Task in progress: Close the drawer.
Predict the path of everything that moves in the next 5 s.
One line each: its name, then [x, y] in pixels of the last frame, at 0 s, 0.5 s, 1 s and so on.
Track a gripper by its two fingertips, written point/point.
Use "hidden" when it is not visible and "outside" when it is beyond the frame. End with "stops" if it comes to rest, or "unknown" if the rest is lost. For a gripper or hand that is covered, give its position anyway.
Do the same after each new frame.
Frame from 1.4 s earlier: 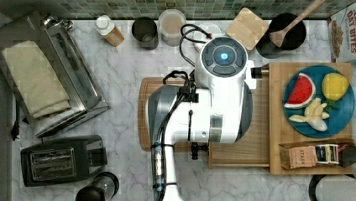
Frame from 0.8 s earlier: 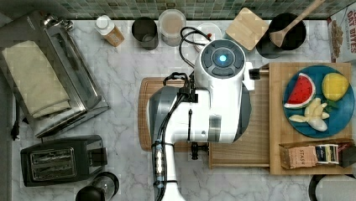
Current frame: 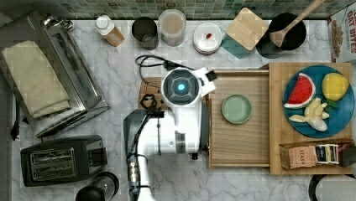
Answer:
wooden drawer with black handle: [239, 118] [239, 118] [239, 118] [239, 118] [243, 118] [248, 118] [260, 118] [290, 118] [296, 118] stops
small green bowl: [237, 109] [237, 109] [237, 109] [237, 109] [241, 109] [245, 109] [258, 109] hidden hidden hidden hidden
gripper: [184, 97]/[180, 95] [165, 99]/[160, 99] [168, 105]/[164, 105] [171, 110]/[167, 110] [181, 119]/[177, 119] [197, 117]/[193, 118] [211, 114]/[206, 115] [245, 112]/[241, 113] [251, 112]/[247, 113] stops

